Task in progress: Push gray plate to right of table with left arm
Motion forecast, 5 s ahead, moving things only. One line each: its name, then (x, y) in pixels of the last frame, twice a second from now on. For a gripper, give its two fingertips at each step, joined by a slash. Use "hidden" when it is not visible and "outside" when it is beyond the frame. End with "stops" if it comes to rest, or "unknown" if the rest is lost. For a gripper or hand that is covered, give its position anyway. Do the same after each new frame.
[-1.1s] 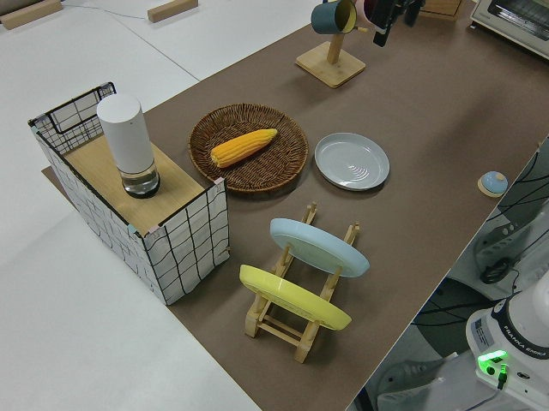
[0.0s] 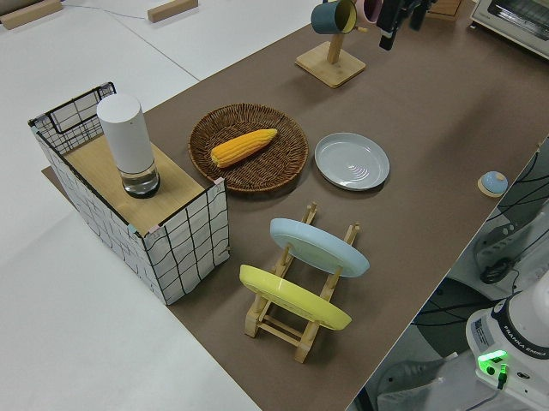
gray plate: (352, 161) (352, 161) (352, 161) (352, 161) (352, 161) (352, 161) (352, 161) (357, 164) (363, 167) (372, 159) (381, 150)
black robot gripper: (385, 48)/(415, 29) (385, 50)/(414, 31) (384, 52)/(413, 32) (377, 65)/(406, 45) (359, 100)/(388, 78) (343, 143)/(371, 121) (326, 185)/(354, 164) (329, 191)/(346, 177) (334, 190)/(341, 186) (347, 181)/(352, 178) (361, 170)/(365, 167)

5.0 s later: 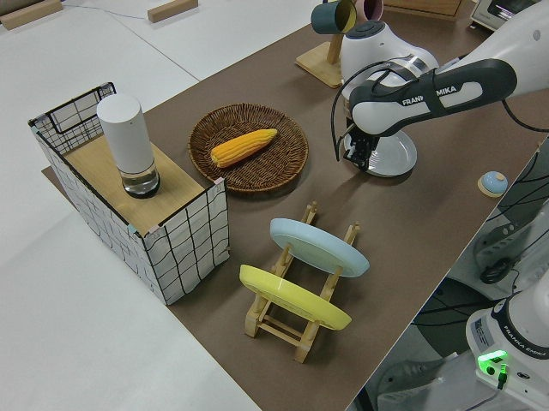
gray plate: (381, 150) (407, 132) (434, 114) (453, 100) (459, 92) stops
black robot gripper: (361, 170)/(365, 167) (393, 152)/(397, 149) (425, 134)/(428, 130) (449, 121)/(451, 116) (457, 119)/(460, 108) (440, 119)/(450, 103) (423, 118)/(440, 98) (404, 105)/(425, 86) (385, 90)/(410, 72) (379, 73)/(406, 55) (379, 55)/(406, 36)

